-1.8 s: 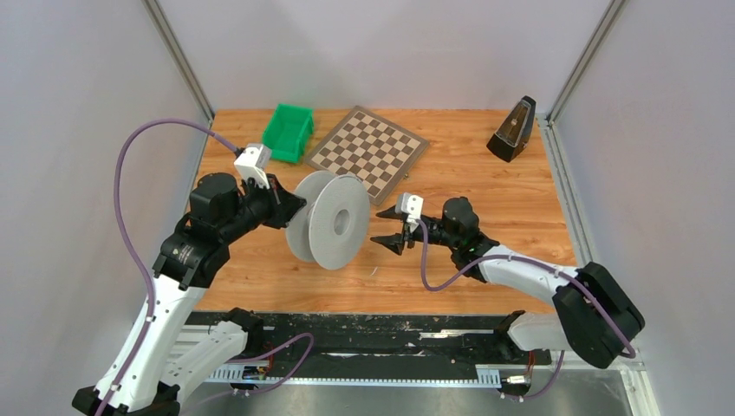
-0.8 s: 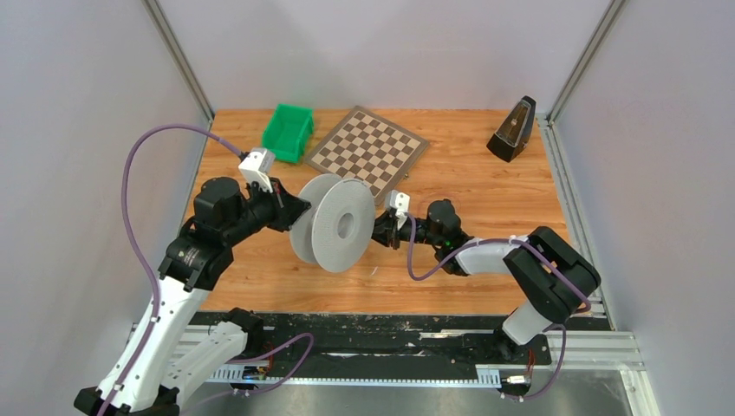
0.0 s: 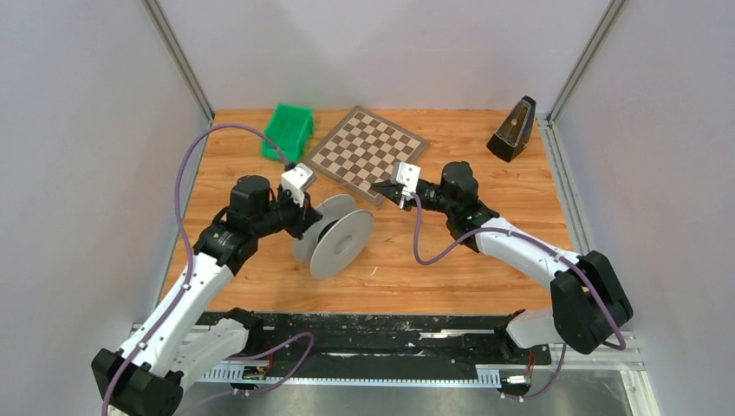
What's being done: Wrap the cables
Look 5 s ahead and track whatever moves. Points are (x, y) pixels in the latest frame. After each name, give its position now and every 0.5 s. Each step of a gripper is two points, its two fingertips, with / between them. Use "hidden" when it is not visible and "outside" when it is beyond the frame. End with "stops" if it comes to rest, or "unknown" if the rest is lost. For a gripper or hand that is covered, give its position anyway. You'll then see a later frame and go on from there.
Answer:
thin red wire: (354, 205) (354, 216) (351, 220) (351, 222) (350, 224) (350, 227) (351, 229) (353, 228) (370, 222) (395, 208) (374, 216)
robot's left gripper: (321, 215)/(321, 215) (323, 215)/(325, 216) (322, 211)/(327, 216) (321, 214)/(326, 218) (321, 220)/(325, 223) (323, 221)/(326, 224) (325, 223)/(325, 223) (321, 225)/(321, 225) (316, 212)/(316, 212) (317, 203)/(317, 203) (306, 203)/(306, 203)
robot's right gripper: (371, 187)/(371, 186) (366, 208)/(366, 206) (366, 211)/(366, 210) (367, 215)/(367, 214) (367, 216)/(367, 215) (368, 222)/(368, 221) (368, 225)/(368, 224) (374, 224)/(374, 223) (377, 238)/(378, 231) (381, 237)/(387, 212) (376, 240)/(383, 217)

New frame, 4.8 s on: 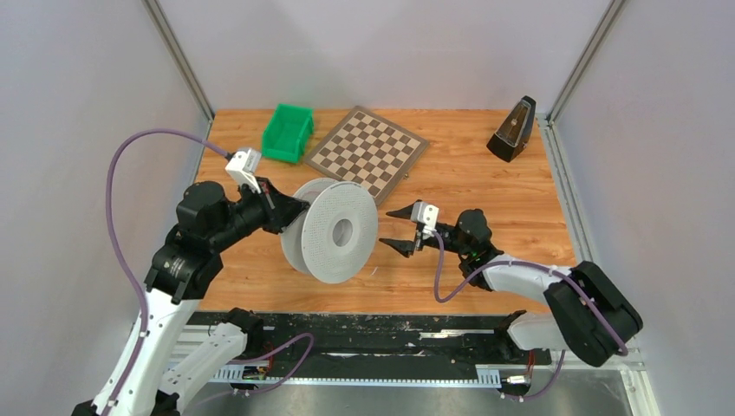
white perforated spool: (330, 230) (330, 231) (329, 183) (323, 169) (315, 156) (308, 152) (319, 170) (329, 181) (336, 173) (326, 172) (315, 179)
thin red wire: (377, 211) (368, 225) (343, 248) (328, 244) (314, 239) (307, 246) (316, 251) (326, 254) (328, 241) (323, 230) (318, 217)
robot's left gripper: (308, 202)/(308, 202) (304, 204)/(304, 204) (297, 158)/(297, 158) (301, 147)/(301, 147) (287, 143)/(287, 143) (279, 138)/(279, 138) (294, 151)/(294, 151) (296, 158)/(296, 158) (302, 152)/(302, 152) (287, 135)/(287, 135) (303, 156)/(303, 156)
robot's right gripper: (379, 237)/(386, 213) (361, 238)/(366, 218) (360, 290)/(359, 277) (336, 316)/(332, 300) (325, 303)/(324, 297) (347, 326)/(347, 325) (341, 266)/(351, 247) (346, 244)/(359, 221) (327, 268)/(327, 261) (330, 284)/(330, 282) (324, 246)/(324, 245)

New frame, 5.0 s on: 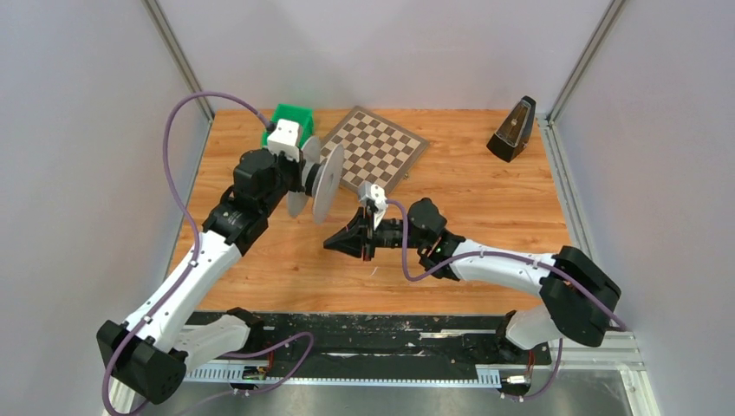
white perforated spool: (315, 179) (315, 198) (321, 223) (331, 218) (342, 208) (345, 193) (341, 182) (337, 171) (321, 152) (303, 143) (293, 170)
thin red wire: (318, 216) (321, 204) (337, 209) (355, 204) (364, 215) (366, 235) (358, 238) (349, 241) (340, 244) (330, 246) (313, 230)
robot's left gripper: (304, 159)/(304, 159) (309, 179)/(309, 179) (319, 201)/(319, 201) (321, 193)/(321, 193) (322, 177)/(322, 177) (313, 165)/(313, 165) (311, 161)/(311, 161) (304, 148)/(304, 148) (288, 131)/(288, 131) (269, 125)/(269, 125) (277, 154)/(277, 154)
robot's right gripper: (324, 244)/(324, 243) (324, 211)/(324, 210) (342, 193)/(342, 192) (376, 197)/(376, 196) (375, 228)/(375, 226) (366, 239)/(369, 233) (358, 253)/(360, 248) (348, 281)/(349, 278) (345, 295)/(346, 293) (343, 299)/(343, 298) (333, 273)/(333, 272)

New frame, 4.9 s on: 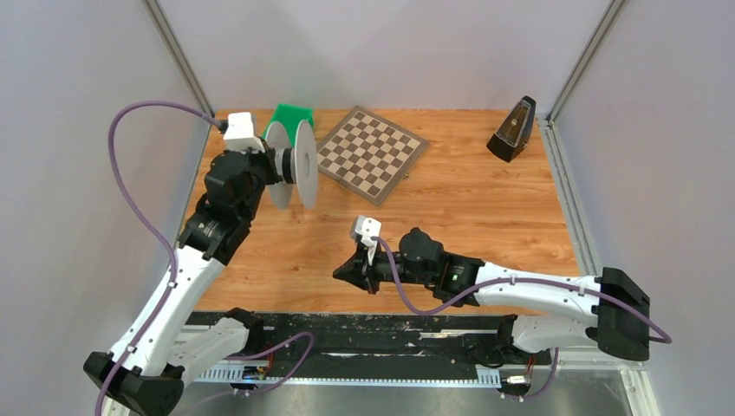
white perforated spool: (291, 165) (309, 200) (325, 228) (341, 249) (340, 223) (331, 193) (321, 173) (315, 177) (317, 195) (326, 218) (328, 231)
thin red wire: (312, 230) (320, 228) (342, 217) (363, 211) (366, 215) (361, 219) (334, 225) (322, 219) (324, 220) (333, 225) (345, 239)
robot's left gripper: (273, 148)/(273, 148) (299, 179)/(299, 179) (317, 204)/(317, 204) (335, 227)/(335, 227) (327, 210)/(327, 210) (294, 174)/(294, 174) (286, 164)/(286, 164) (287, 162)/(287, 162) (302, 177)/(302, 177) (321, 201)/(321, 201) (331, 212)/(331, 212)
robot's right gripper: (333, 275)/(334, 275) (327, 245)/(327, 244) (349, 186)/(350, 185) (381, 184)/(382, 184) (402, 212)/(403, 211) (388, 239)/(388, 238) (346, 262)/(346, 261) (330, 251)/(331, 250) (328, 240)/(329, 239) (336, 229)/(336, 228) (363, 232)/(364, 231)

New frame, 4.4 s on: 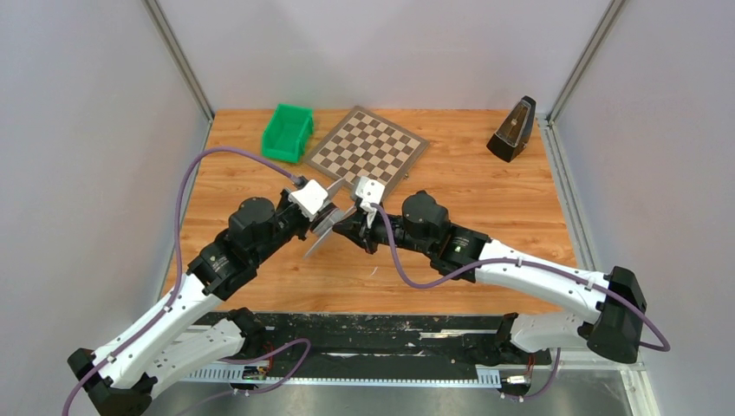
white perforated spool: (326, 216) (328, 229) (330, 242) (338, 244) (346, 244) (353, 242) (353, 207) (347, 188) stops
thin red wire: (332, 223) (343, 237) (355, 251) (359, 248) (360, 241) (361, 233) hidden hidden hidden hidden hidden
robot's left gripper: (319, 199)/(319, 199) (330, 209)/(330, 209) (336, 230)/(336, 230) (337, 259)/(337, 259) (337, 240)/(337, 240) (339, 214)/(339, 214) (319, 180)/(319, 180) (311, 174)/(311, 174) (304, 177)/(304, 177) stops
robot's right gripper: (334, 228)/(334, 227) (360, 229)/(360, 228) (371, 258)/(371, 257) (374, 252)/(374, 251) (384, 239)/(384, 238) (377, 237)/(377, 236) (377, 203)/(378, 202) (369, 200)/(370, 199) (364, 203)/(365, 203) (368, 207)/(368, 207) (362, 215)/(363, 215)

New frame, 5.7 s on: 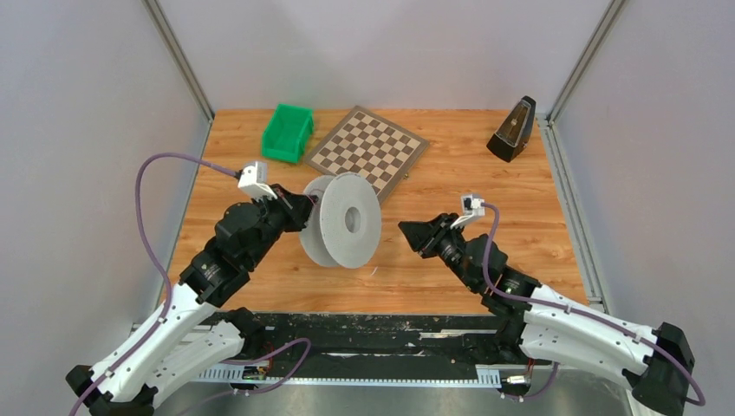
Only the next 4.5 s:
white perforated spool: (341, 219) (338, 258) (336, 283) (338, 292) (339, 294) (339, 296) (339, 296) (337, 290) (335, 279) (332, 267)
thin red wire: (326, 207) (333, 238) (341, 260) (346, 267) (345, 266) (343, 264) (342, 264) (344, 260) (345, 254) (345, 246)
robot's left gripper: (315, 195)/(315, 195) (332, 223)/(332, 223) (342, 254)/(342, 254) (349, 262)/(349, 262) (352, 263)/(352, 263) (352, 263)/(352, 263) (353, 262)/(353, 262) (349, 254)/(349, 254) (342, 248)/(342, 248) (336, 238)/(336, 238)
robot's right gripper: (400, 224)/(404, 224) (393, 207)/(400, 199) (361, 228)/(361, 205) (354, 244)/(350, 228) (342, 242)/(339, 233) (342, 243)/(340, 237) (340, 244)/(340, 243) (355, 255)/(355, 254) (360, 253)/(360, 252) (369, 254)/(370, 253)

